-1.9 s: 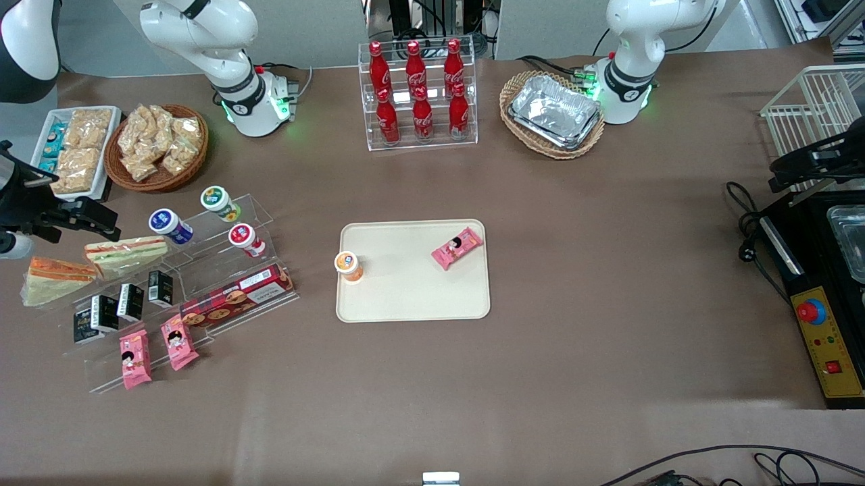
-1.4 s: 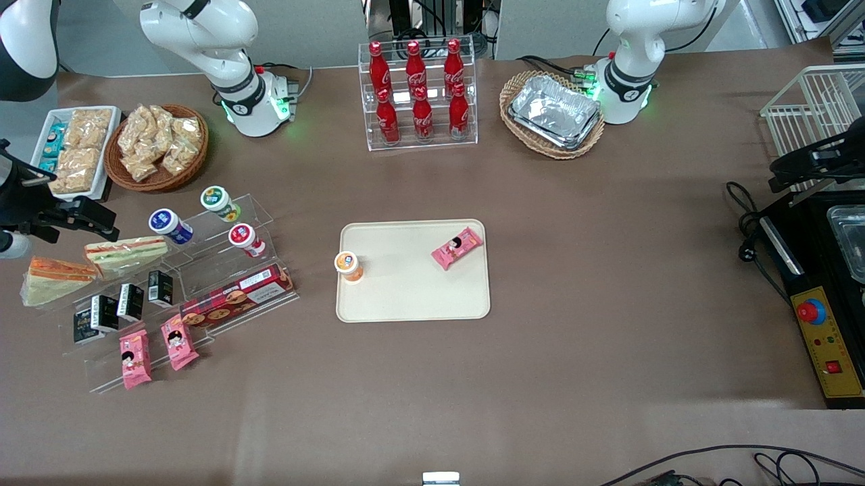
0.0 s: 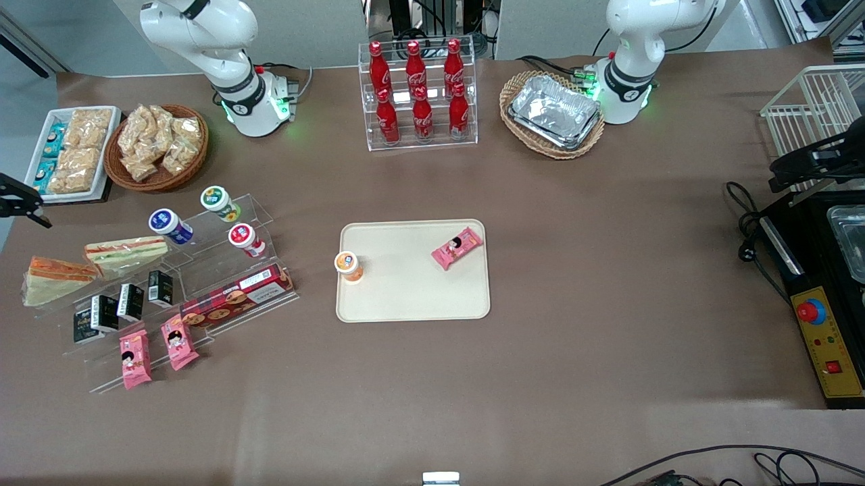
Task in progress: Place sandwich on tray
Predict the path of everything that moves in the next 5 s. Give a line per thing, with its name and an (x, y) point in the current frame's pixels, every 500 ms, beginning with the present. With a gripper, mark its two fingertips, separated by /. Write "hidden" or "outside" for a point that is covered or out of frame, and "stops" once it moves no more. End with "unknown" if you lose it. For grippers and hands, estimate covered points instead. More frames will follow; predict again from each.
wrapped sandwich with orange filling: (60, 279) (60, 279) (60, 279) (60, 279) (60, 279) (60, 279) (60, 279) (60, 279) (60, 279) (49, 277) (38, 274)
black robot gripper: (42, 203)/(50, 227) (15, 205)/(26, 231) outside outside outside outside (27, 252)/(21, 295) (33, 260)/(33, 299) (40, 267)/(44, 302) (30, 262)/(29, 295) (19, 257)/(11, 288)

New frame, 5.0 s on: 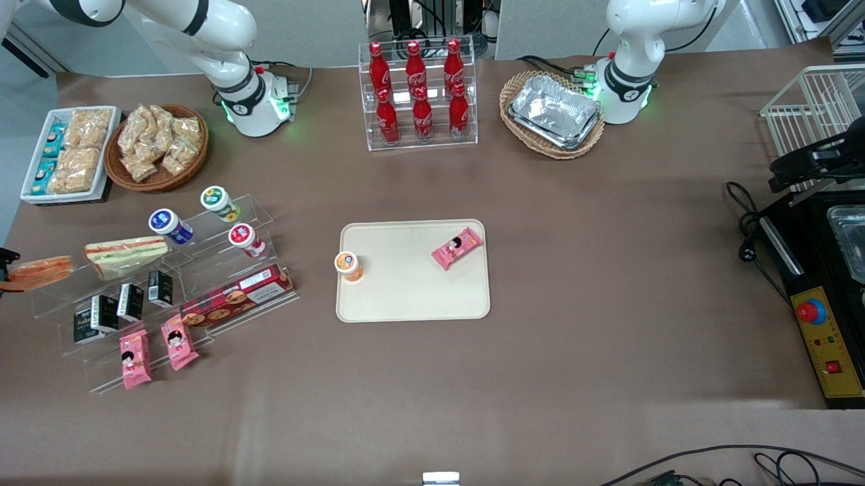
wrapped sandwich with orange filling: (38, 274) (62, 271) (120, 269) (240, 262) (323, 262) (365, 269) (407, 275) (416, 283) (416, 290) stops
black robot gripper: (19, 257)/(11, 288) (47, 253)/(36, 286) (111, 252)/(94, 286) (231, 244)/(213, 279) (317, 247)/(300, 277) (372, 258)/(353, 282) (427, 268)/(406, 287) (437, 280)/(417, 293) (438, 285)/(416, 297) (438, 283)/(411, 297) (439, 281)/(406, 297)

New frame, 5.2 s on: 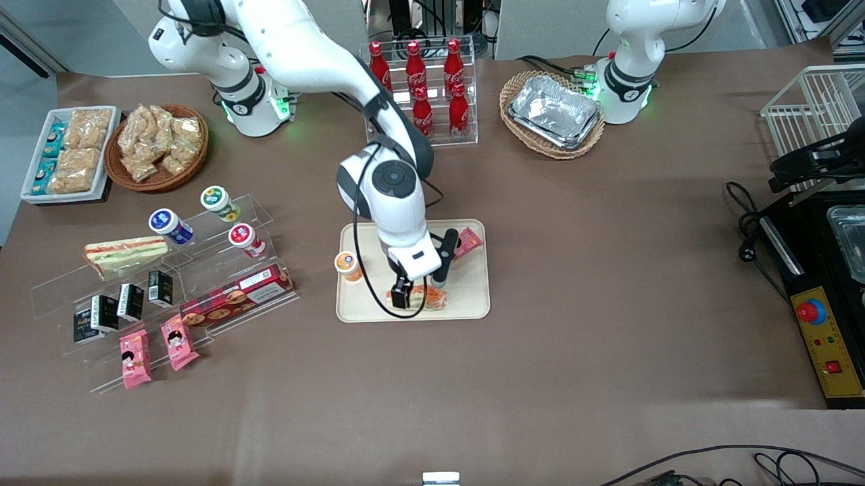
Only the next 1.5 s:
black robot gripper: (439, 281)/(404, 297) (412, 259)/(376, 279) (349, 241)/(314, 267) (303, 229)/(269, 263)

